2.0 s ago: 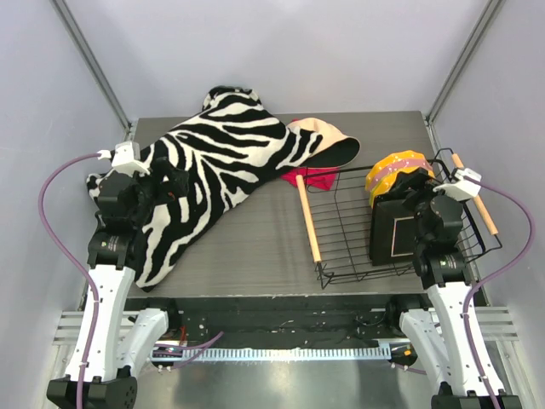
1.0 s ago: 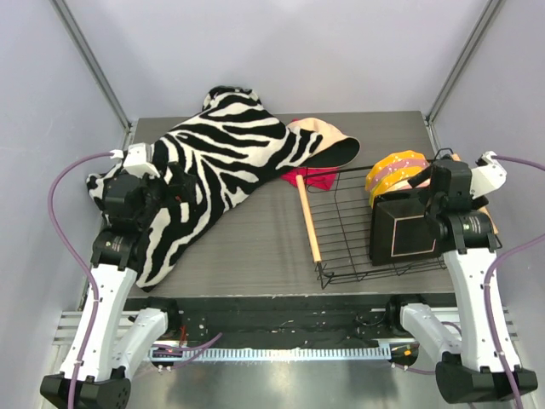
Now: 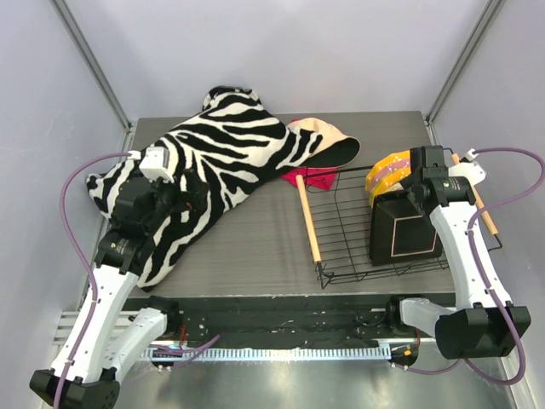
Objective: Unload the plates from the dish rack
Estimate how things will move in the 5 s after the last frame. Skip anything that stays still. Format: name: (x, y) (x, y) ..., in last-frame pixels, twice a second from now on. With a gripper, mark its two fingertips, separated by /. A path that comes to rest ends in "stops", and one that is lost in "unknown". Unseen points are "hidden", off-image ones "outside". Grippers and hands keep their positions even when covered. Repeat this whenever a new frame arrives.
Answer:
robot's left gripper: (176, 182)/(208, 183) (177, 182)/(209, 183) (179, 183)/(211, 185) (180, 183)/(212, 186) (180, 183)/(212, 186) (181, 184)/(214, 187) (183, 184)/(215, 188) (183, 184)/(215, 188) (182, 184)/(215, 189) (184, 184)/(216, 189) (194, 187)/(225, 193)
robot's right gripper: (414, 189)/(432, 214) (413, 190)/(430, 216) (422, 191)/(439, 217) (417, 201)/(432, 225) (387, 202)/(402, 222) (379, 204)/(394, 224) (384, 206)/(397, 228) (387, 208)/(401, 229) (404, 217)/(415, 233) (402, 208)/(419, 226) (389, 198)/(410, 216)

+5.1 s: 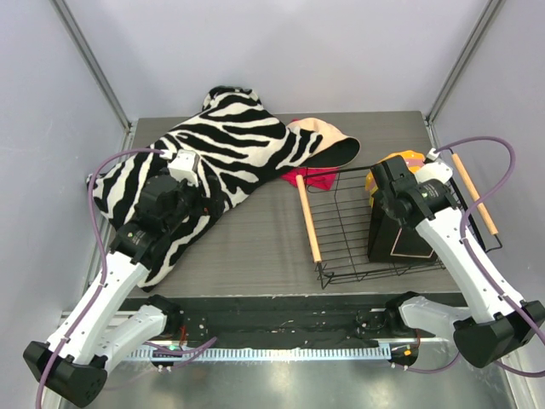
robot's left gripper: (194, 187)/(225, 193) (192, 187)/(224, 193) (191, 187)/(223, 194) (199, 189)/(231, 199) (211, 190)/(239, 203) (320, 213)/(337, 238) (377, 231)/(389, 260) (394, 223)/(405, 253) (401, 226)/(410, 253) (370, 216)/(382, 242) (346, 193)/(363, 214)
robot's right gripper: (387, 197)/(408, 215) (388, 196)/(409, 214) (392, 200)/(412, 218) (394, 206)/(410, 224) (395, 209)/(409, 224) (398, 213)/(411, 224) (401, 213)/(413, 224) (404, 217)/(417, 228) (404, 221)/(418, 232) (402, 215)/(426, 232) (394, 221)/(418, 234)

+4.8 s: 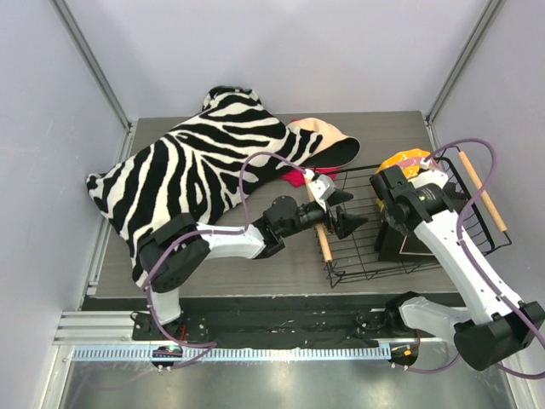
square teal plate with dark rim: (422, 226) (422, 226) (422, 225) (422, 225) (423, 224) (424, 224) (426, 226) (427, 228) (429, 228) (432, 227) (435, 223)
robot's left gripper: (353, 197)/(367, 218) (326, 180)/(347, 196) (301, 174)/(327, 185) (302, 176)/(319, 181) (309, 171)/(309, 171) (310, 171)/(310, 171) (312, 173)/(313, 173) (322, 182)/(323, 182) (323, 184)/(324, 184) (324, 186)/(325, 186) (326, 188)/(326, 188)
robot's right gripper: (395, 219)/(419, 232) (389, 218)/(413, 230) (393, 214)/(417, 226) (392, 211)/(416, 224) (398, 210)/(416, 225) (397, 209)/(415, 221) (398, 219)/(415, 232) (403, 219)/(418, 232) (407, 223)/(420, 233) (411, 219)/(422, 225) (436, 219)/(439, 220)

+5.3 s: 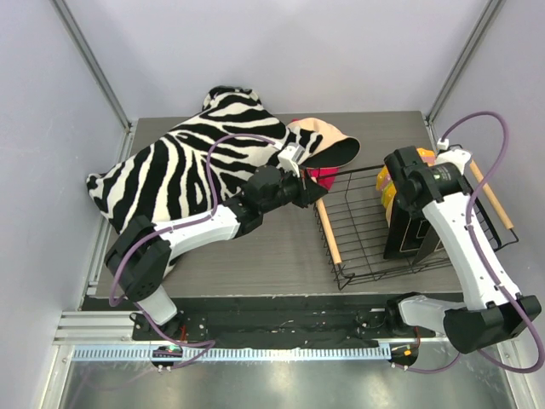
square teal plate with dark rim: (436, 221) (448, 208) (452, 199) (451, 192) (445, 189) (431, 186) (411, 186) (389, 185) (369, 179) (361, 172) (352, 174)
robot's left gripper: (326, 189)/(327, 189) (326, 188)/(326, 188) (328, 179)/(328, 180) (328, 178)/(328, 179) (329, 175)/(330, 175) (329, 176)/(329, 176) (328, 172)/(328, 172) (308, 164)/(317, 168) (305, 168)/(309, 168) (306, 169)/(311, 169) (310, 172)/(316, 171)
robot's right gripper: (441, 212)/(444, 213) (463, 191)/(466, 192) (471, 169)/(475, 170) (467, 167)/(470, 168) (463, 165)/(467, 166) (454, 164)/(458, 165) (436, 161)/(439, 162) (410, 174)/(413, 175) (400, 160)/(403, 161) (391, 154)/(394, 155) (386, 154)/(388, 155)

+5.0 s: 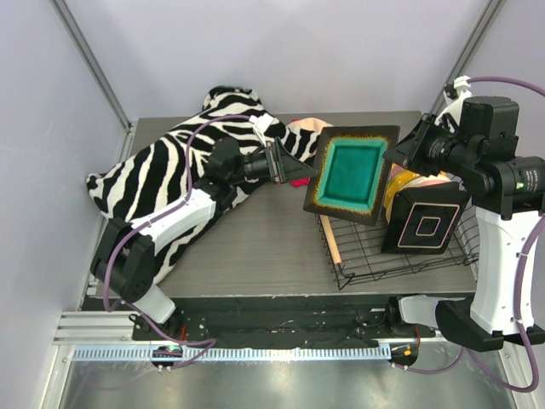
square teal plate with dark rim: (352, 174) (352, 176) (346, 178) (335, 178) (296, 177) (246, 185) (253, 216) (263, 221) (276, 215) (276, 211) (274, 207)
robot's left gripper: (310, 172)/(317, 171) (318, 173)/(325, 173) (325, 176)/(326, 176) (313, 182)/(313, 182) (275, 177)/(276, 177) (222, 199)/(223, 198) (231, 229)/(232, 228) (248, 226)/(249, 225) (258, 221)/(259, 220) (254, 206)/(254, 205) (248, 210)/(257, 203)
robot's right gripper: (386, 154)/(388, 155) (385, 156)/(388, 157) (384, 156)/(387, 157) (377, 159)/(388, 163) (378, 144)/(411, 152) (380, 136)/(415, 144) (380, 140)/(415, 148) (385, 141)/(420, 149) (386, 143)/(422, 149) (389, 146)/(426, 153) (389, 147)/(426, 153)

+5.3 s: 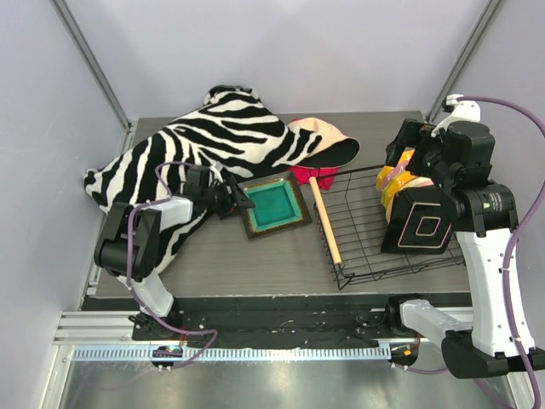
robot's left gripper: (241, 212)/(253, 204) (224, 201)/(244, 194) (206, 152)/(234, 152) (210, 173)/(236, 173) stops
robot's right gripper: (389, 146)/(426, 153) (396, 147)/(434, 157) (404, 165)/(440, 180) (401, 172)/(429, 191) (409, 180)/(433, 198) (410, 185)/(433, 203) (420, 188)/(442, 206) (419, 198)/(441, 216) (405, 184)/(425, 201) (407, 192)/(427, 210) (413, 201)/(433, 218)

